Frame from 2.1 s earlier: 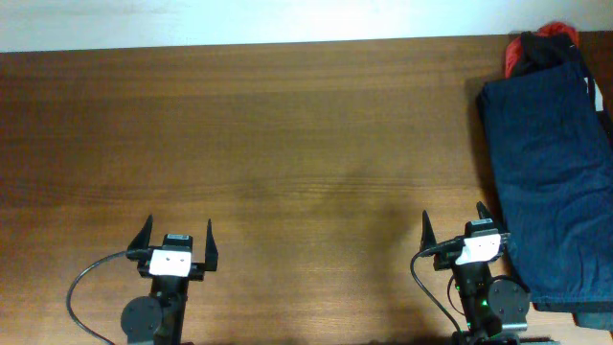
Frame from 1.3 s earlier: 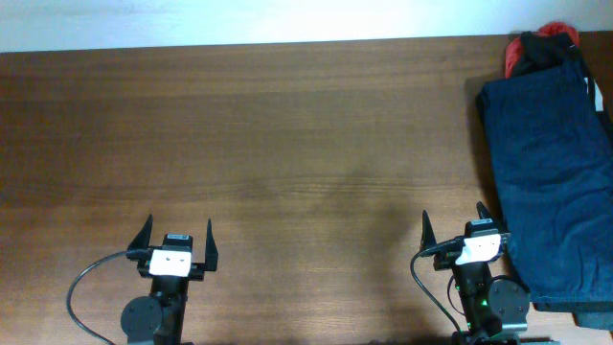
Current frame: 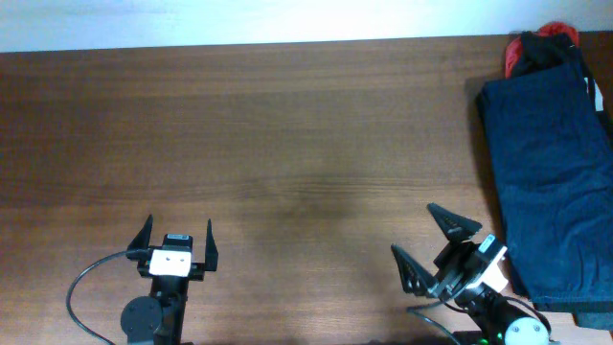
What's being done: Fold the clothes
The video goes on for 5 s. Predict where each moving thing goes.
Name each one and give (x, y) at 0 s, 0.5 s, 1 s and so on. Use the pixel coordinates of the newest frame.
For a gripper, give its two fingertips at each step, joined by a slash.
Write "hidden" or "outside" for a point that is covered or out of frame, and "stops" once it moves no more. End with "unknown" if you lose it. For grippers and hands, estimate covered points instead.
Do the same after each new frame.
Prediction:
navy blue shorts: (556, 184) (556, 184) (556, 184) (556, 184) (556, 184) (541, 176) (429, 172) (303, 203) (303, 203) (303, 203) (313, 194)
right gripper: (392, 245)/(429, 204) (446, 137)/(506, 134) (461, 107)/(489, 107) (483, 107)/(500, 103) (490, 102)/(499, 100) (482, 84)/(488, 82) (362, 102)/(371, 96) (280, 182)/(298, 176) (413, 183)/(440, 197) (402, 195)/(414, 206) (410, 174)/(419, 181)

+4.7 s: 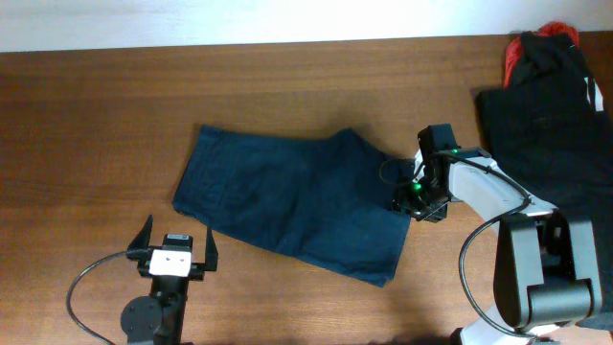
navy blue shorts: (303, 203) (318, 189) (334, 175) (334, 175) (334, 175) (332, 176) (322, 177) (307, 178) (287, 180) (304, 188) (307, 191)
left gripper: (150, 215)/(210, 218) (150, 215)/(210, 218) (150, 215)/(210, 218) (171, 212)/(226, 228) (204, 187)/(236, 211) (230, 153)/(230, 182) (224, 163)/(224, 180) (222, 163)/(223, 170) (261, 146)/(265, 150) (338, 178)/(343, 181) (340, 192)/(346, 195)
right gripper: (400, 199)/(408, 207) (415, 161)/(424, 168) (429, 123)/(441, 128) (488, 123)/(523, 144) stops

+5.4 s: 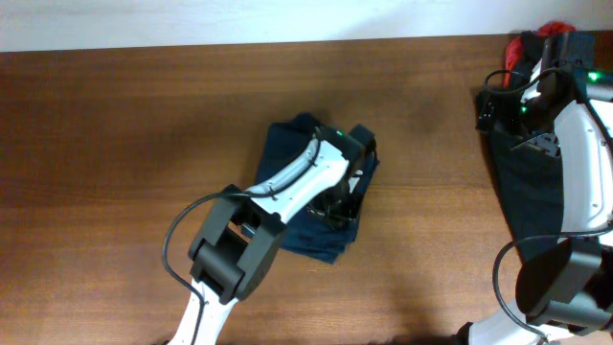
navy blue shorts: (307, 191) (332, 210) (336, 213) (336, 213) (332, 215) (329, 217) (329, 217) (326, 217) (320, 218) (279, 187) (173, 143)
left gripper: (337, 217)/(345, 219) (343, 185)/(361, 187) (303, 161)/(318, 161) (296, 168)/(317, 166) (296, 209)/(315, 208) (299, 248)/(315, 249) (294, 244)/(311, 245) (279, 211)/(292, 211) (268, 189)/(274, 199) (231, 168)/(231, 183) (141, 160)/(143, 167)

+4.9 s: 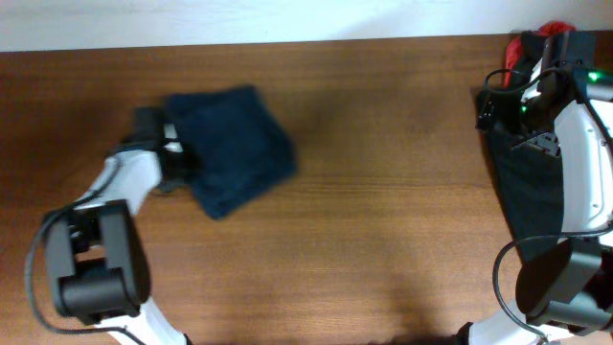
navy blue shorts: (229, 149) (94, 129) (104, 111) (115, 93) (118, 88) stops
left gripper: (192, 161)/(193, 169) (68, 150)/(73, 158) (75, 123)/(87, 137) (82, 95)/(100, 117) (161, 161)/(183, 188) (170, 214)/(213, 222) (154, 224)/(205, 221) (136, 223)/(191, 214) stops
right gripper: (488, 123)/(523, 144) (488, 123)/(523, 144) (488, 123)/(523, 144) (488, 123)/(523, 144) (488, 123)/(523, 144) (488, 123)/(523, 144) (488, 123)/(523, 144) (488, 123)/(523, 144) (498, 124)/(534, 142) (512, 157)/(559, 161) (437, 211)/(491, 209)

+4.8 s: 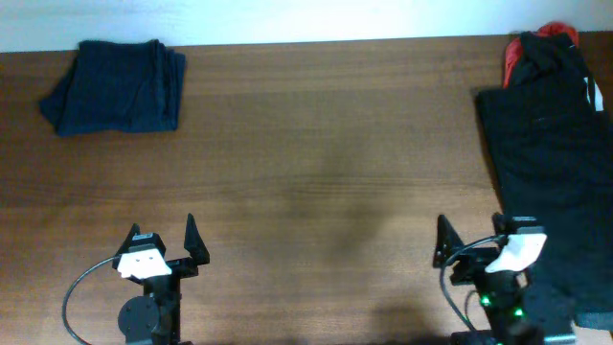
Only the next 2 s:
right gripper: (442, 215)/(497, 214) (427, 204)/(478, 198) (426, 206)/(476, 200) stops

